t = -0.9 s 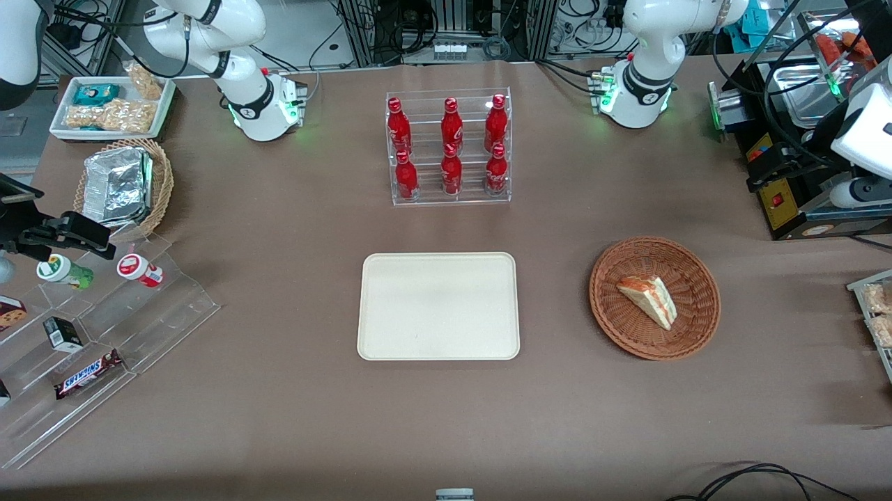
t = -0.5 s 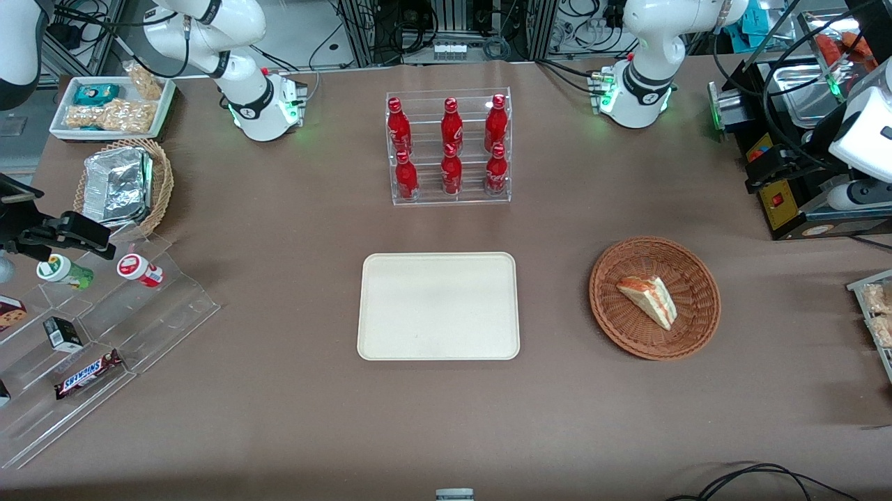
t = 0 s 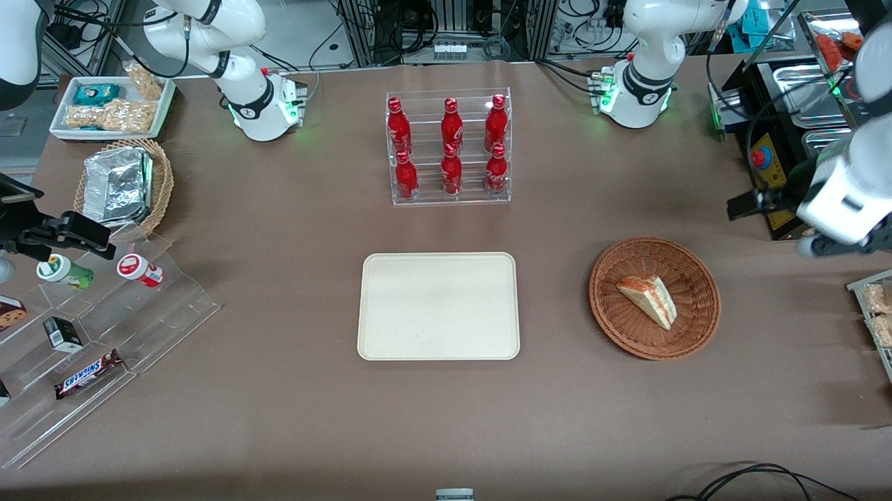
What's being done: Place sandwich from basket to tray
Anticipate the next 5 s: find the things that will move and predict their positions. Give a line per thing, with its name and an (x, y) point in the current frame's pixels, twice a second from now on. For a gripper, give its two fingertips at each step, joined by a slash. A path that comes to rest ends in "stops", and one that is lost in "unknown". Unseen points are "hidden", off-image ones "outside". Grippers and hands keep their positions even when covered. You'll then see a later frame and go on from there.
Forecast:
triangular sandwich: (648, 299) (648, 299) (648, 299) (648, 299) (648, 299) (655, 315) (609, 315) (529, 306) (467, 300) (454, 303) (453, 303)
gripper: (731, 216)/(785, 207) (691, 276)/(732, 257) (658, 303)/(684, 275) (648, 306)/(671, 278) (644, 301)/(664, 277) (656, 313)/(660, 306) (605, 307)/(609, 303) (514, 289)/(520, 286) (456, 286)/(462, 285) (450, 292)/(458, 291) (447, 293)/(458, 291)

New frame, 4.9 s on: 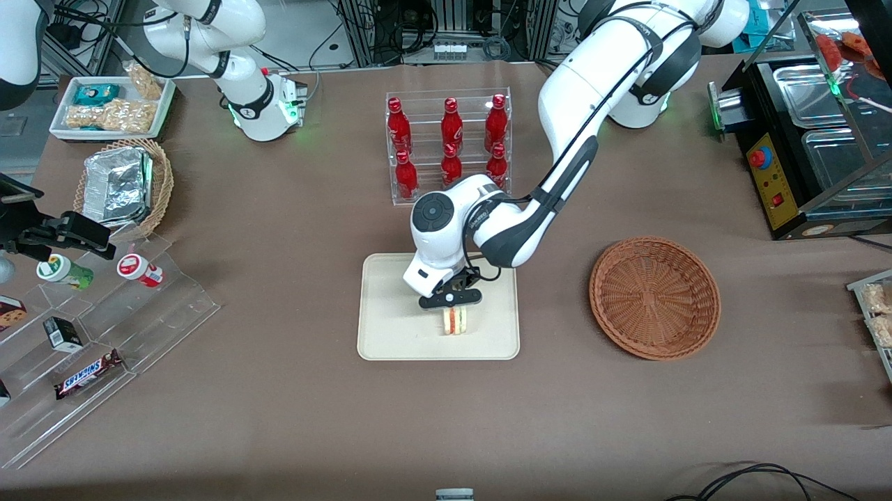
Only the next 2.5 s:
gripper: (449, 293)/(457, 292) (434, 295)/(465, 290) (460, 294)/(502, 281) (593, 266)/(644, 253) (723, 233)/(779, 226) (760, 177)/(821, 172)

